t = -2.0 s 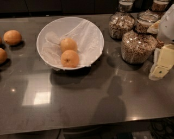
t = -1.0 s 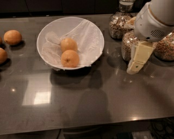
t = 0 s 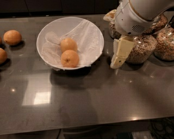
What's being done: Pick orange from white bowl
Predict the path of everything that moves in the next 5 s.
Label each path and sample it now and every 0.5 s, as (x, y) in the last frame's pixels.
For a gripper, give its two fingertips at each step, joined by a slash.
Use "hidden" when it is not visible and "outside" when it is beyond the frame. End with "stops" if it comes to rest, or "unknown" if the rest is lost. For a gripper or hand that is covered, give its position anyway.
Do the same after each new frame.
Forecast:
robot gripper: (114, 67)/(104, 18) (109, 65)/(100, 18) (105, 65)/(96, 18) (103, 65)/(90, 20) (99, 65)/(85, 23) (93, 62)/(82, 20) (88, 59)/(80, 17) (88, 57)/(78, 16) (89, 56)/(77, 16) (88, 57)/(76, 18) (87, 57)/(72, 20)

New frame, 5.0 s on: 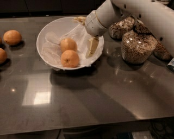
robot gripper: (87, 57)/(72, 20) (87, 56)/(68, 21) (86, 55)/(66, 21) (80, 50)/(67, 30) (73, 45)/(69, 38) (72, 41)/(70, 39) (72, 41)/(71, 39) (75, 47)/(68, 35) (84, 53)/(64, 24) (80, 51)/(65, 28) (73, 46)/(67, 37)

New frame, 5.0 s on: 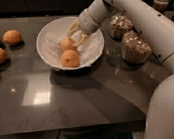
orange: (69, 46) (69, 46) (69, 46) (69, 46) (68, 46) (67, 46) (66, 46) (66, 46) (66, 46) (68, 46) (74, 48)
robot gripper: (73, 46)/(67, 37) (74, 48)/(66, 36) (75, 50)/(66, 35) (75, 51)/(64, 35) (74, 52)/(61, 38) (74, 52)/(61, 37) (73, 52)/(60, 39) (73, 52)/(60, 39) (73, 52)/(61, 39) (74, 51)/(63, 39) (78, 47)/(72, 40)

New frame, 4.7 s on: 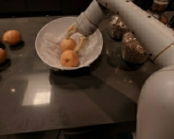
orange: (69, 46) (76, 49) (78, 50) stops
robot gripper: (75, 51)/(66, 39) (79, 46)/(75, 41) (80, 44)/(78, 42) (80, 44)/(78, 41) (87, 47)/(74, 28) (92, 49)/(69, 17) (92, 51)/(70, 17) (91, 52)/(72, 20) (88, 53)/(74, 25) (86, 55)/(73, 28) (85, 57)/(71, 31)

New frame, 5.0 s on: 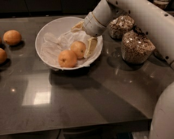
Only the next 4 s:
orange: (79, 50) (79, 50) (79, 50) (78, 50) (77, 49) (77, 49) (77, 47) (77, 43) (77, 36)
robot gripper: (85, 57)/(71, 31) (84, 59)/(71, 35) (84, 61)/(71, 37) (82, 60)/(70, 40) (79, 58)/(70, 42) (79, 58)/(70, 42) (80, 56)/(71, 40) (80, 53)/(70, 36) (81, 46)/(69, 27)

